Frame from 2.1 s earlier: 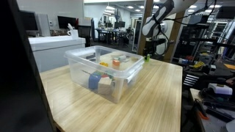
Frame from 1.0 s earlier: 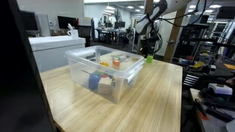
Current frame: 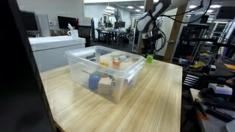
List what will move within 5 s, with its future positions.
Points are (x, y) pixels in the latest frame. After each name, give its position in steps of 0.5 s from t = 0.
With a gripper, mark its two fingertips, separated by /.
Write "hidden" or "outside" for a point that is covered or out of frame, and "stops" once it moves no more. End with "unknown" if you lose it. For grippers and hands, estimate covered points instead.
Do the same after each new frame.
green plastic cup: (149, 59) (148, 58) (147, 58) (136, 55) (123, 51) (115, 56) (112, 71) (111, 77) stops
gripper: (153, 54)/(146, 58) (153, 58)/(148, 60) (152, 57)/(148, 59) (135, 44)/(131, 46) (123, 35)/(120, 36) (128, 35)/(126, 37) (130, 36)/(128, 37) (132, 42)/(134, 43) (124, 52)/(128, 54) (121, 57)/(126, 60) (125, 58)/(127, 60)

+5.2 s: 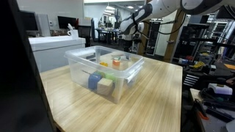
small white bottle: (124, 58) (120, 54) (108, 38) (106, 49) (104, 61) (103, 69) stops
orange block: (116, 63) (116, 63) (116, 63) (116, 63) (116, 63) (116, 63) (116, 63) (116, 59) (115, 55) (114, 50) (106, 37)
gripper: (127, 58)/(128, 60) (123, 54)/(123, 55) (109, 39)/(109, 40) (110, 44)/(112, 45) (111, 31)/(110, 31) (121, 44)/(117, 46) (122, 55)/(115, 57) (124, 60)/(117, 63) (120, 64)/(116, 65) (119, 57)/(115, 58) (110, 37)/(106, 37)

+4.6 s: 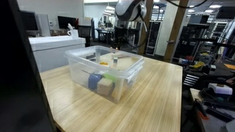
orange block: (114, 49) (105, 37) (105, 72) stops
grey, white and green brick stack: (115, 60) (115, 60) (115, 60) (115, 60) (115, 60) (115, 60) (116, 60) (117, 59) (115, 50) (107, 33) (104, 44)
gripper: (118, 52)/(114, 53) (110, 39)/(106, 39) (114, 45)/(109, 46) (118, 32)/(110, 31) (126, 51)/(117, 51) (121, 55)/(111, 55) (123, 60)/(114, 61) (118, 57)/(114, 57) (119, 55)/(115, 55) (108, 28)/(103, 27) (105, 39)/(100, 39)

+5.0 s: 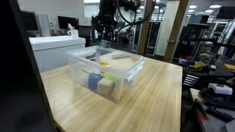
grey, white and green brick stack: (104, 44) (109, 53) (115, 62) (118, 68) stops
yellow toy piece: (135, 59) (135, 59) (135, 59) (135, 59) (135, 59) (135, 59) (135, 59) (134, 59) (128, 54) (120, 41) (114, 34)
gripper: (105, 39)/(100, 39) (109, 36)/(100, 35) (127, 27)/(121, 27) (140, 43)/(134, 45) (139, 51)/(134, 54) (138, 55)/(133, 56) (138, 58)/(134, 60) (136, 60)/(134, 61) (129, 60)/(128, 60) (121, 49)/(121, 49) (116, 42)/(116, 42)

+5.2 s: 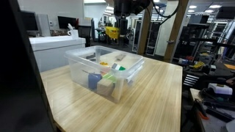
flat wooden piece: (121, 57) (121, 57) (121, 57) (121, 57) (121, 57) (121, 57) (121, 57) (121, 57) (121, 57) (122, 56) (120, 52)
gripper: (119, 44)/(120, 44) (125, 48)/(129, 48) (124, 44)/(129, 44) (125, 34)/(123, 34) (127, 43)/(122, 44) (125, 46)/(117, 45) (130, 51)/(121, 50) (127, 56)/(119, 54) (124, 56)/(119, 56) (123, 57)/(122, 57) (122, 55)/(120, 55)

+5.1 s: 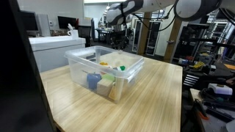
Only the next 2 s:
flat wooden piece: (119, 51) (114, 42) (115, 50) (116, 58) (118, 67)
gripper: (121, 54)/(120, 54) (114, 45)/(112, 45) (109, 38)/(107, 38) (118, 48)/(116, 50) (127, 37)/(121, 38)

